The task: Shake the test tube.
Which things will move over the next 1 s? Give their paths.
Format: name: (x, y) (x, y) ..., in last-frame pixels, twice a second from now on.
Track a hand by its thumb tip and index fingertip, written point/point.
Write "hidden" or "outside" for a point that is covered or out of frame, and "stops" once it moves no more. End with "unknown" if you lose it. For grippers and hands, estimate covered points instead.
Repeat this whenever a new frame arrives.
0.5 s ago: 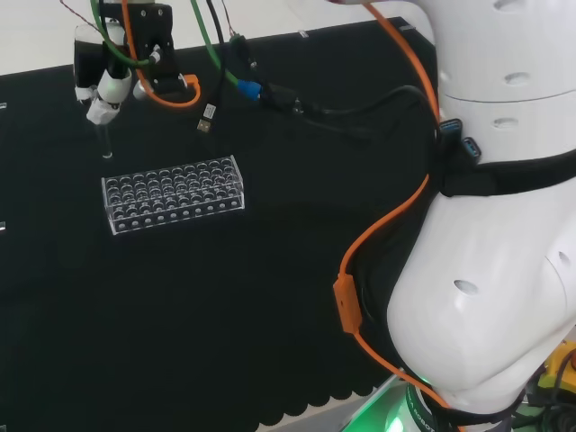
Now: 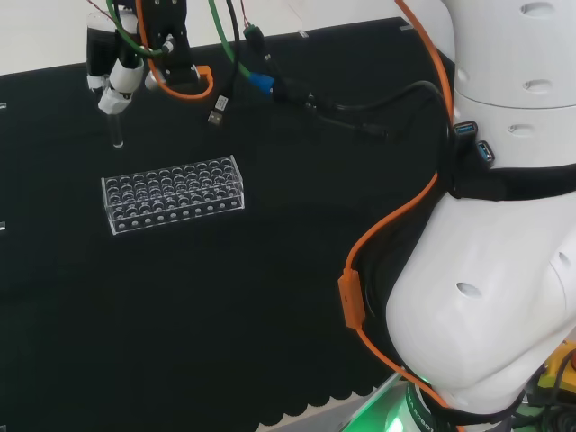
clear glass test tube: (112, 113) (85, 114) (73, 118)
five-fingered robot hand: (109, 106)/(98, 88) (83, 107)/(72, 89) (71, 111)/(59, 93)

